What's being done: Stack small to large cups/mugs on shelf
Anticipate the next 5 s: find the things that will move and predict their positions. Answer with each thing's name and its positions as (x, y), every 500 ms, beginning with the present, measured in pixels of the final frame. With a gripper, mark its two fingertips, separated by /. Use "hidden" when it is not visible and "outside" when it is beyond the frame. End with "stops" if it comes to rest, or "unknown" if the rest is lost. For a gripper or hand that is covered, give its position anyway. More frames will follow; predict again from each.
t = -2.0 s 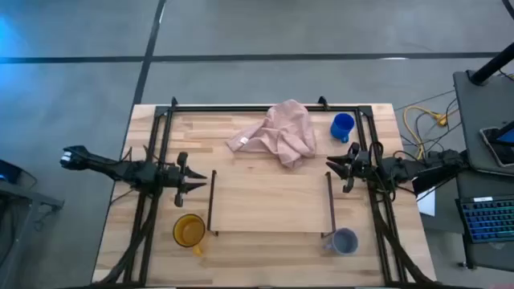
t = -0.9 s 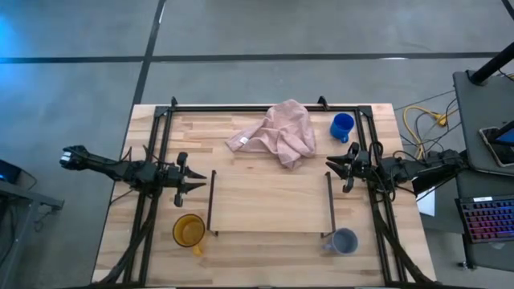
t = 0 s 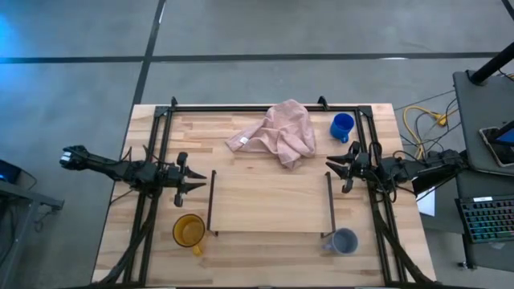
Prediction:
robot's left gripper: (206, 180)/(206, 184) (197, 164)/(196, 167) (168, 134)/(165, 136) (177, 174)/(178, 176) (171, 204)/(173, 208) (177, 222)/(182, 227) (177, 220)/(183, 227) (178, 223)/(185, 228) (179, 223)/(184, 226) (184, 226)/(184, 226) (178, 221)/(178, 221)

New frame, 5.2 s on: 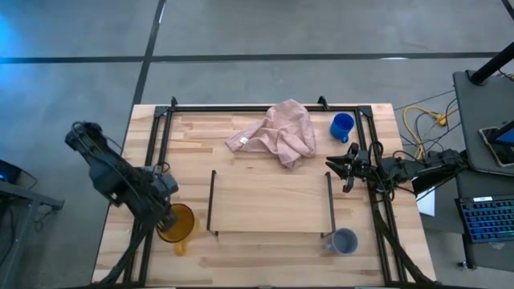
yellow mug: (177, 226) (195, 208) (218, 196) (230, 196) (234, 198) stops
robot's left gripper: (172, 212)/(172, 212) (201, 186)/(201, 186) (219, 177)/(219, 177) (231, 179)/(231, 179) (232, 182)/(232, 182) (232, 183)/(232, 183) (233, 182)/(234, 184) (233, 182)/(233, 184) (232, 180)/(233, 182) (239, 156)/(240, 158) (235, 148)/(235, 150)
robot's right gripper: (325, 162)/(326, 158) (325, 162)/(326, 158) (325, 162)/(326, 158) (325, 162)/(326, 158) (325, 162)/(326, 158) (325, 162)/(326, 158) (325, 162)/(326, 158) (325, 162)/(326, 158) (325, 162)/(326, 158) (356, 151)/(356, 146) (358, 147)/(355, 142)

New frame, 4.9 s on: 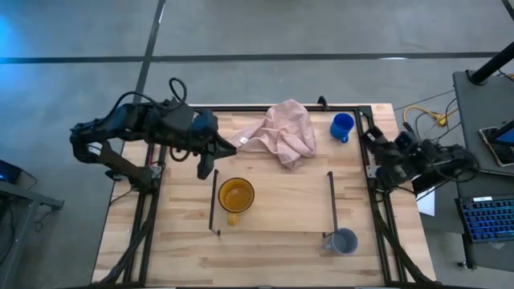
robot's left gripper: (235, 148)/(236, 150) (222, 148)/(222, 151) (209, 144)/(209, 146) (211, 149)/(211, 152) (213, 150)/(213, 153) (219, 156)/(218, 159) (217, 161)/(216, 164) (216, 164)/(216, 167) (220, 166)/(220, 169) (224, 166)/(224, 168) (224, 166)/(224, 168)
robot's right gripper: (371, 148)/(368, 143) (320, 141)/(318, 137) (306, 118)/(308, 113) (338, 140)/(340, 137) (353, 198)/(356, 196) (354, 229)/(357, 227) (377, 249)/(380, 248) (393, 264)/(396, 263) (382, 267)/(385, 266) (363, 235)/(366, 234) (358, 238)/(362, 236)

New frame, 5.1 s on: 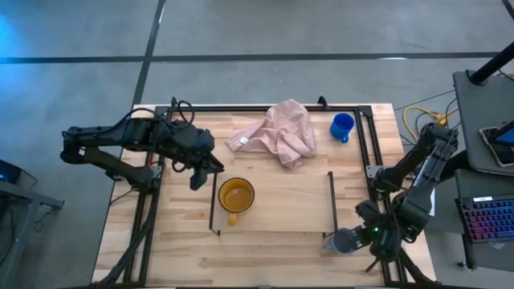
grey-blue mug: (342, 242) (342, 242) (342, 242) (343, 244) (345, 249) (350, 258) (339, 259) (313, 238) (291, 211) (286, 203) (282, 201)
robot's right gripper: (356, 239)/(362, 237) (353, 241)/(360, 237) (351, 243)/(357, 240) (352, 241)/(355, 240) (354, 241)/(355, 241) (357, 254)/(357, 254) (349, 246)/(349, 246) (314, 220)/(314, 220) (297, 194)/(297, 194) (289, 186)/(289, 186) (286, 186)/(286, 186)

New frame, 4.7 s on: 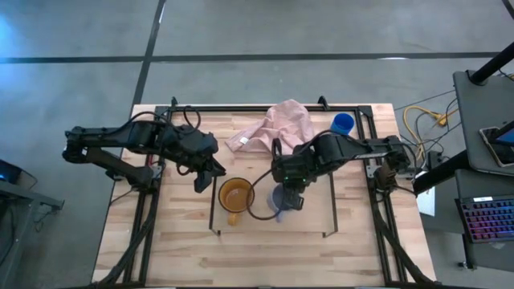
robot's left gripper: (226, 170)/(226, 172) (226, 170)/(226, 172) (225, 170)/(226, 172) (225, 170)/(226, 172) (225, 170)/(226, 172) (229, 168)/(229, 170) (247, 199)/(247, 199) (259, 213)/(259, 213) stops
robot's right gripper: (287, 185)/(287, 185) (284, 188)/(284, 187) (284, 190)/(284, 189) (281, 190)/(281, 189) (280, 190)/(281, 186) (286, 177)/(287, 174) (296, 183)/(296, 183) (302, 198)/(302, 198) (305, 203)/(305, 203) (305, 203)/(305, 203) (301, 208)/(301, 208)

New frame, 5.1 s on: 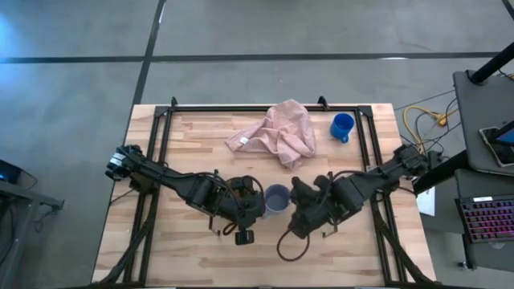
robot's left gripper: (262, 214)/(262, 214) (262, 214)/(262, 214) (263, 214)/(263, 214) (261, 212)/(261, 212) (263, 208)/(263, 208) (264, 209)/(264, 209) (268, 210)/(268, 210) (267, 212)/(267, 212) (271, 214)/(271, 214) (270, 212)/(270, 212) (253, 193)/(253, 193)
robot's right gripper: (297, 207)/(297, 207) (294, 203)/(294, 203) (290, 198)/(290, 198) (291, 197)/(291, 197) (292, 196)/(292, 196) (291, 197)/(291, 197) (290, 197)/(290, 197) (290, 196)/(290, 196) (288, 193)/(288, 193) (293, 189)/(293, 189) (309, 173)/(309, 173)

